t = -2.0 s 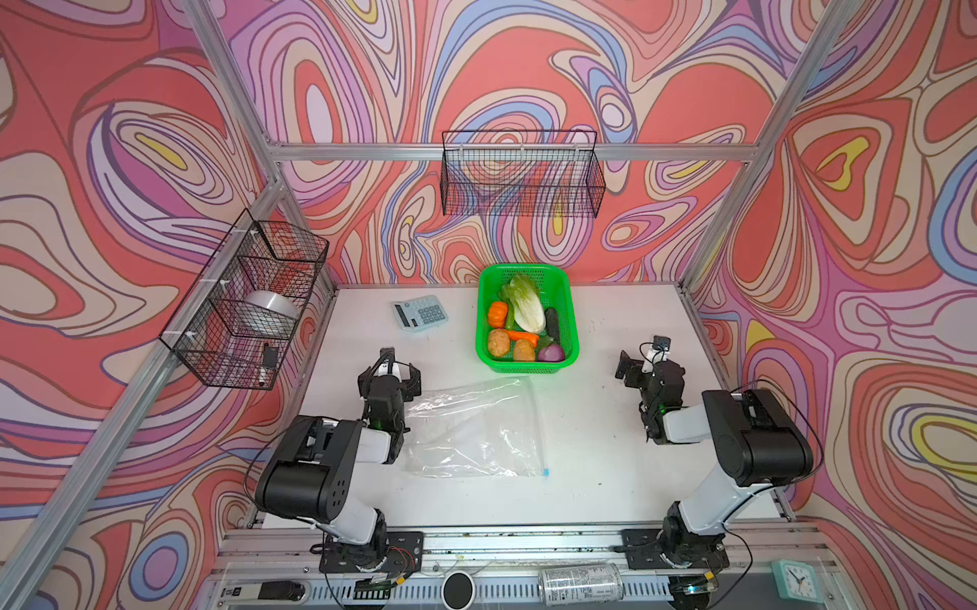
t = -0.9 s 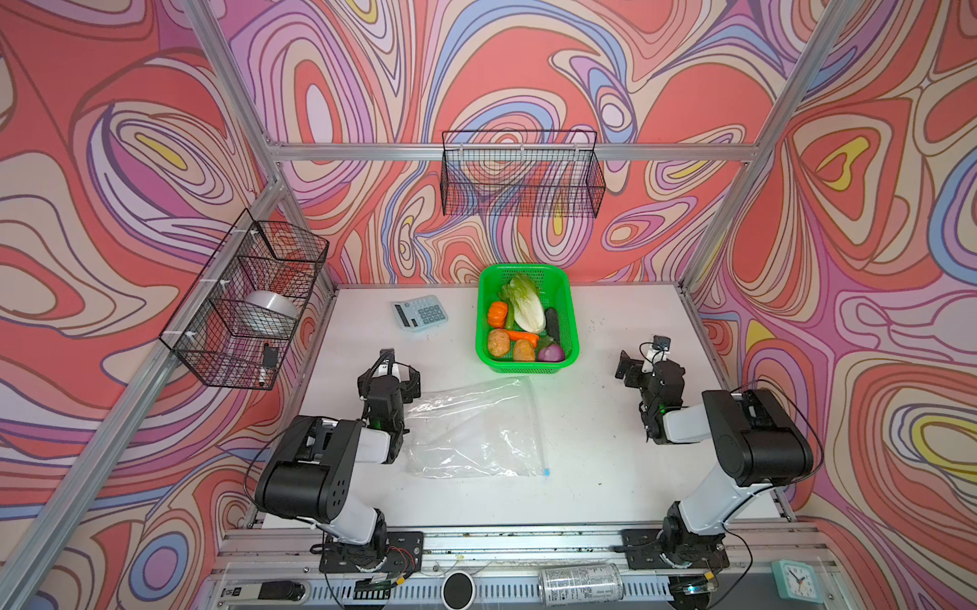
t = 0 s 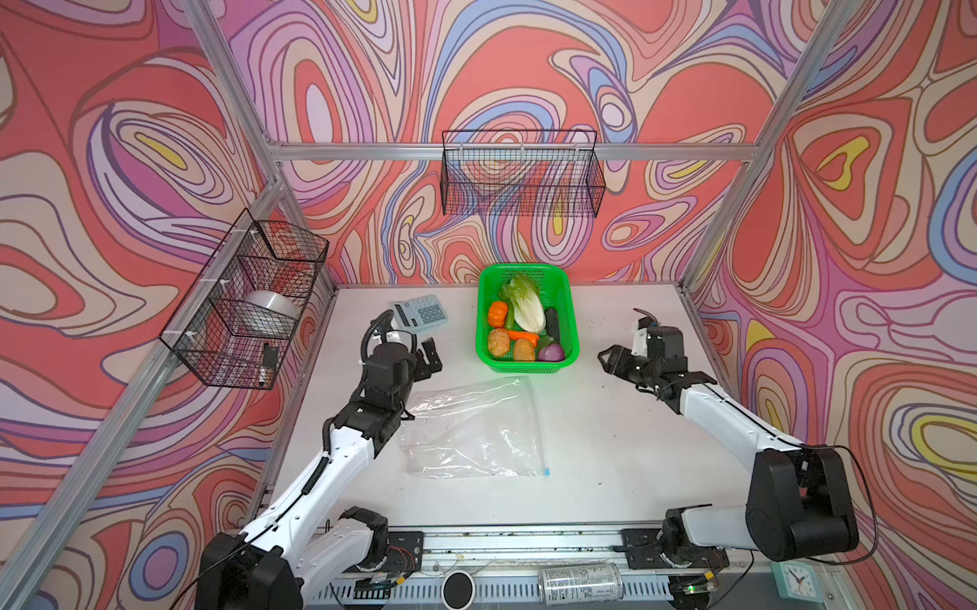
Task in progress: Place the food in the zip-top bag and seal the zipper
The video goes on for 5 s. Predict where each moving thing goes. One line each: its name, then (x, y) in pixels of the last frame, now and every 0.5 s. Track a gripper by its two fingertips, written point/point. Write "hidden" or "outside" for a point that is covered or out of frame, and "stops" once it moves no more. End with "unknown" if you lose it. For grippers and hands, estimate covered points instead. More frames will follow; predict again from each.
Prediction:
clear zip-top bag: (475, 430) (475, 430) (475, 430) (475, 430) (475, 430) (475, 429) (476, 428) (472, 420) (462, 402) (455, 390) (452, 388)
robot's left gripper: (394, 351)/(432, 341) (436, 414)/(466, 399) (439, 421)/(469, 404) (439, 421)/(469, 404) (437, 424)/(467, 407) (437, 424)/(467, 407) (437, 423)/(468, 407) (428, 409)/(463, 397) (442, 365)/(471, 360) (475, 395)/(508, 399) (478, 389)/(509, 395)
robot's right gripper: (598, 356)/(614, 363) (546, 408)/(557, 412) (530, 415)/(539, 419) (530, 404)/(533, 406) (533, 413)/(541, 417) (531, 422)/(539, 425) (526, 413)/(530, 415) (523, 403)/(523, 403) (507, 372)/(507, 372) stops

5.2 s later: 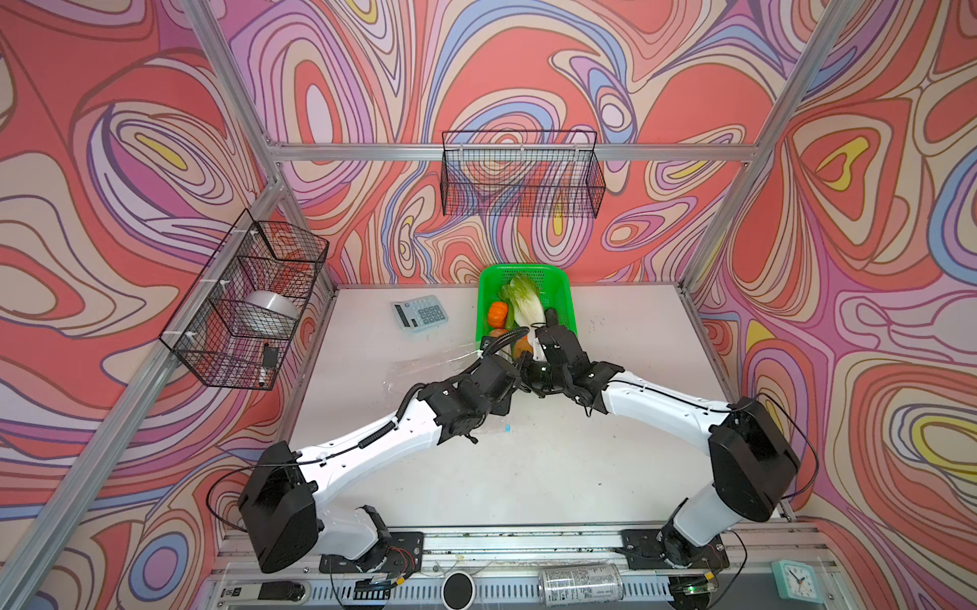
clear zip-top bag: (452, 389) (453, 392) (452, 388) (452, 386) (451, 383) (445, 382) (445, 382) (448, 380) (449, 379) (447, 373) (442, 365)
robot's left gripper: (479, 382)/(506, 386) (481, 387)/(513, 393) (479, 388)/(517, 395) (489, 385)/(508, 388) (500, 386)/(501, 386) (481, 379)/(481, 379) (487, 376)/(487, 376) (476, 371)/(498, 371) (482, 371)/(491, 371) (472, 361)/(472, 361) (461, 355)/(462, 355)
robot's right gripper: (500, 373)/(500, 374) (502, 374)/(502, 374) (503, 374)/(503, 374) (503, 373)/(503, 374) (502, 373)/(502, 373) (511, 350)/(524, 360) (494, 370)/(500, 375) (496, 372)/(497, 372) (501, 367)/(501, 367) (514, 367)/(514, 367) (514, 361)/(515, 361)

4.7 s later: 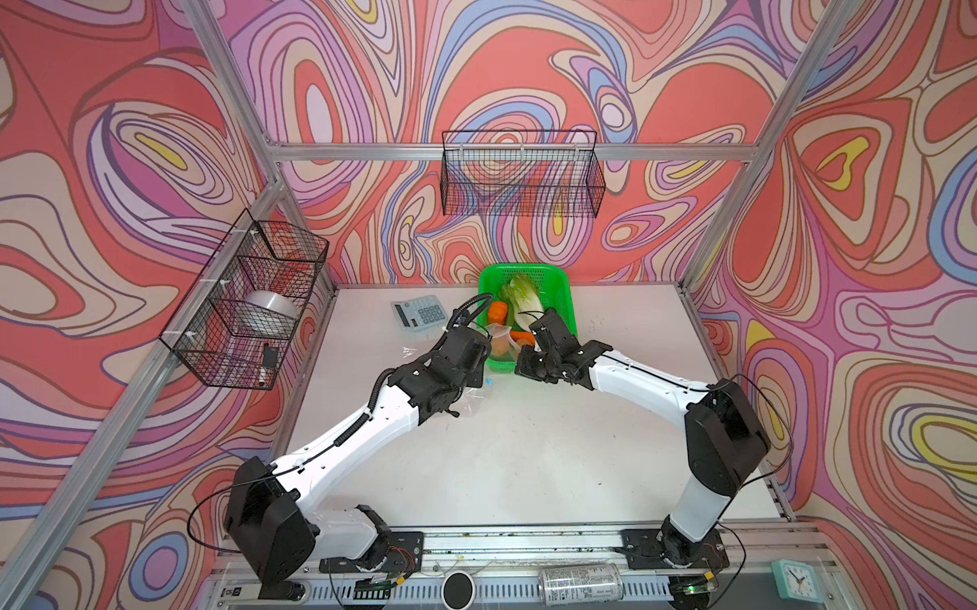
clear zip-top bag: (446, 371) (440, 360) (430, 361) (426, 363) (426, 363) (427, 363) (427, 364) stops
green plastic basket: (527, 317) (527, 317) (527, 317) (528, 317) (540, 324) (567, 353) stops
napa cabbage: (525, 303) (525, 303) (525, 303) (525, 303) (537, 309) (564, 335) stops
small orange pumpkin: (498, 314) (498, 314) (498, 314) (498, 314) (509, 320) (534, 346) stops
brown potato: (499, 343) (499, 343) (499, 343) (499, 343) (511, 350) (534, 381) stops
yellow-orange potato: (524, 351) (524, 351) (524, 351) (524, 351) (535, 358) (562, 393) stops
orange carrot: (524, 337) (524, 337) (524, 337) (524, 337) (535, 344) (559, 373) stops
dark eggplant: (553, 325) hidden (553, 325) (553, 325) (564, 331) (593, 361) stops
purple onion: hidden hidden (551, 352) (551, 352) (564, 359) (592, 396) stops
green chili pepper: (510, 313) (510, 313) (510, 313) (510, 313) (521, 320) (548, 346) (550, 348) (550, 348) (550, 348) (550, 348) (552, 336)
robot's left gripper: (465, 356)/(466, 356) (458, 354)/(458, 354) (450, 352)/(451, 352) (446, 356)/(446, 356) (448, 354)/(448, 354) (454, 352)/(454, 352) (452, 353)/(453, 353) (454, 357)/(455, 357) (455, 362)/(455, 362) stops
robot's right gripper: (519, 366)/(520, 366) (499, 350)/(513, 355) (568, 308)/(594, 316) (568, 341)/(585, 343) (582, 350)/(588, 350) (614, 389)/(623, 391) (605, 358)/(626, 362) (547, 346)/(563, 351) (542, 351)/(556, 357) (540, 349)/(549, 353) (549, 346)/(555, 349)

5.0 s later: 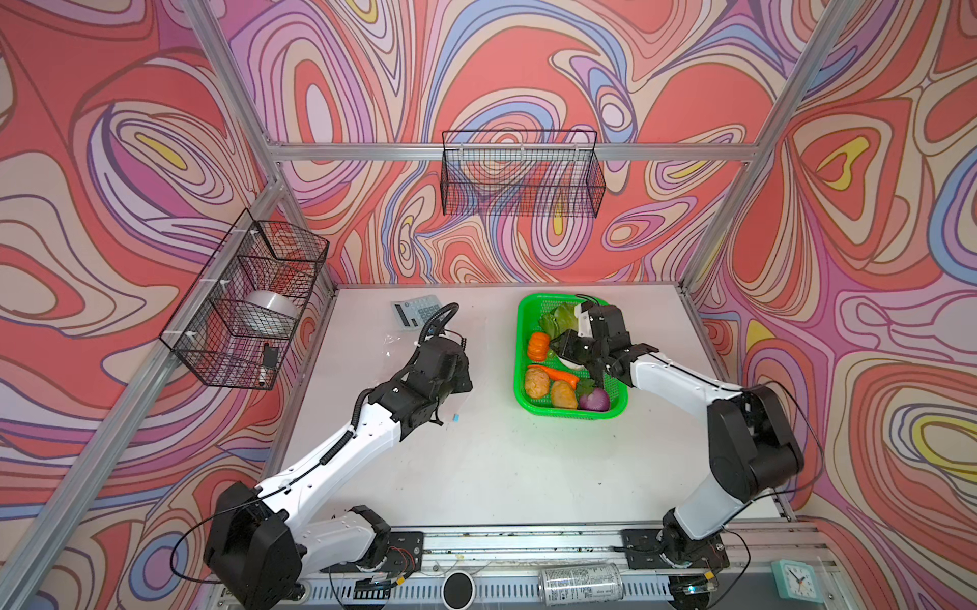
clear zip-top bag: (429, 372) (443, 371) (448, 371) stops
small orange pumpkin: (537, 346) (537, 346) (537, 346) hidden hidden hidden hidden (537, 346) (537, 346) (539, 346) (554, 322)
green chili pepper: (553, 335) (540, 330) (498, 337) hidden hidden hidden hidden hidden hidden hidden hidden
robot's left gripper: (459, 364)/(460, 364) (480, 356)/(480, 356) stops
robot's right gripper: (550, 344)/(556, 346) (530, 341)/(535, 342) (491, 346)/(495, 347) (481, 364)/(486, 366) (470, 359)/(477, 361) (477, 359)/(494, 363) (514, 338)/(534, 343) (526, 346)/(553, 355) (528, 341)/(551, 350) (532, 344)/(550, 352) (549, 318)/(566, 325)

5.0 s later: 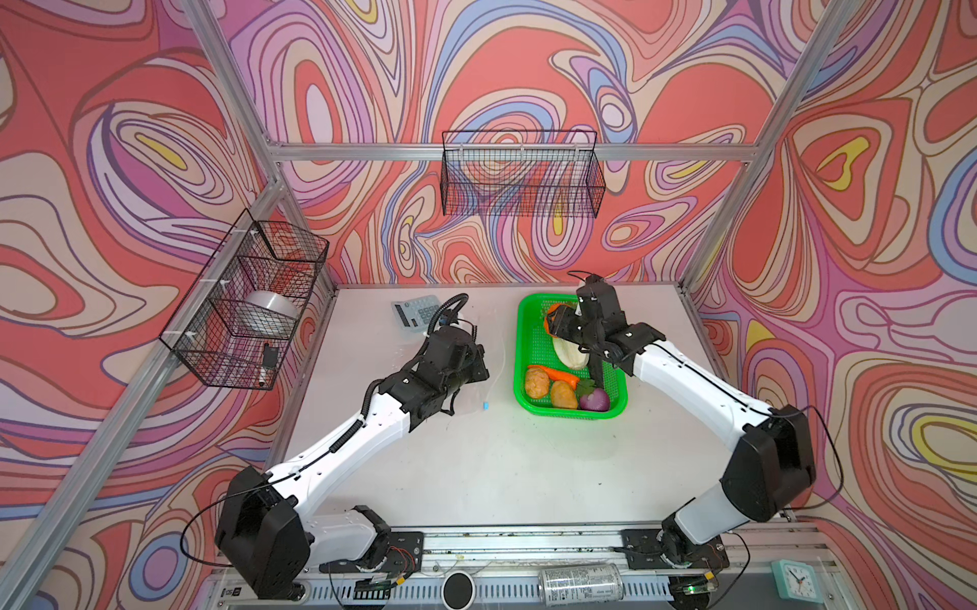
small orange pumpkin: (556, 320) (536, 332) (513, 336) (513, 347) (505, 355) (465, 391) hidden hidden hidden hidden hidden
robot's left gripper: (481, 354)/(482, 354) (493, 344)/(493, 344) (495, 349)/(495, 349) (495, 350)/(496, 350) (510, 355)/(510, 355) (502, 353)/(503, 353) (485, 352)/(485, 352) (477, 357)/(478, 357) stops
robot's right gripper: (549, 317)/(566, 324) (530, 331)/(542, 334) (506, 336)/(515, 339) (507, 346)/(518, 351) (496, 351)/(507, 356) (494, 352)/(512, 360) (522, 318)/(541, 325) (556, 342)/(582, 344) (562, 379)/(586, 372) (554, 379)/(577, 372) (550, 389)/(580, 386)

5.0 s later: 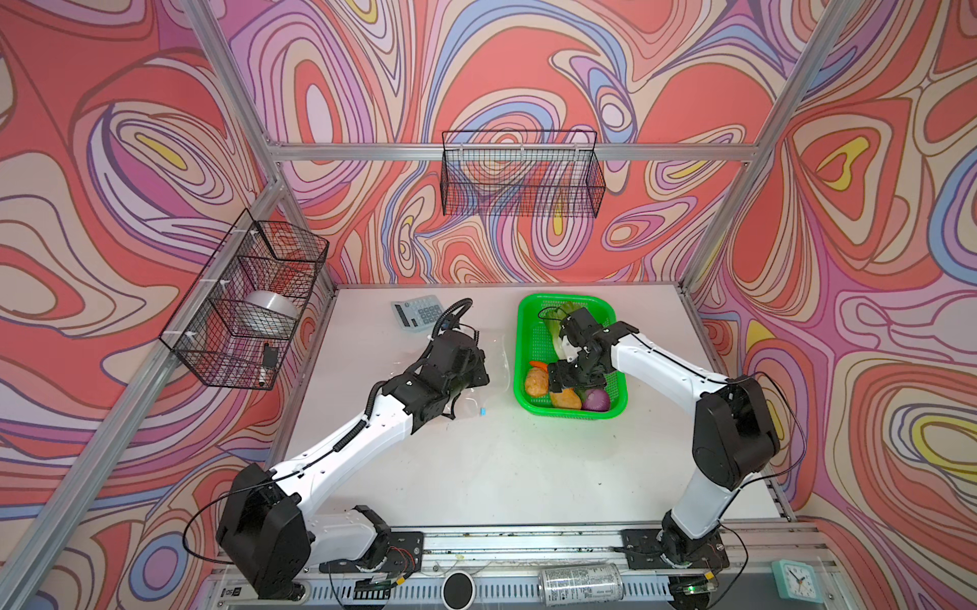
yellow-orange potato: (566, 396) (566, 398) (568, 396) (569, 385) (553, 371) (525, 358) (501, 355) (485, 372) (449, 396) stops
robot's right gripper: (550, 389)/(580, 386) (552, 401)/(580, 396) (554, 399)/(574, 396) (558, 381)/(575, 380) (557, 363)/(572, 364) (530, 331)/(541, 334) (494, 351)/(503, 354) (478, 360)/(494, 367) (485, 351)/(506, 357) (533, 349)/(558, 354) (528, 373)/(554, 379)

